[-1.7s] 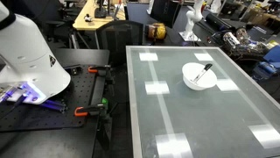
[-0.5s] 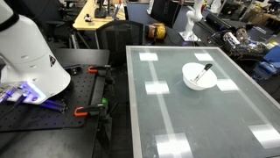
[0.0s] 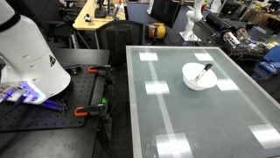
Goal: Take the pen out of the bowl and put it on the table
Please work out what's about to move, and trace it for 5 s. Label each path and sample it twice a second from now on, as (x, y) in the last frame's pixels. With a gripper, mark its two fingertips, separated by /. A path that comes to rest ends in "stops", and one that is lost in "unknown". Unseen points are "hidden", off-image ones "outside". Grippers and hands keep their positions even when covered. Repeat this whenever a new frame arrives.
gripper: outside outside outside (229, 18)/(202, 13) (208, 41)/(187, 34) (202, 53)/(183, 44) (204, 54)/(184, 45) (208, 64)/(190, 54) (208, 72)/(192, 62) (206, 75)/(197, 68) (207, 76)/(198, 69)

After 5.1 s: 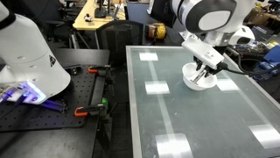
marker pen with black cap: (202, 73) (201, 74) (204, 75) (205, 60) (197, 39) (192, 32) (191, 37) (190, 45) (186, 50) (183, 54) (182, 56)
gripper: (207, 76)/(199, 70) (205, 76)/(202, 73) (210, 75)/(206, 72) (214, 59)/(210, 57) (204, 36)/(200, 34) (198, 30)/(194, 28) (195, 35)/(192, 34) (192, 44)/(188, 43) (188, 50)/(185, 49) (184, 54)/(181, 52) (187, 56)/(179, 53)

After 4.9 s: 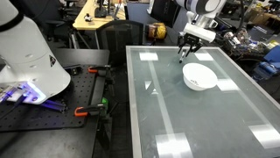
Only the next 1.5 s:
gripper: (186, 56)/(179, 53) (194, 55)/(180, 49) (202, 46)/(186, 41) (206, 40)/(187, 35)

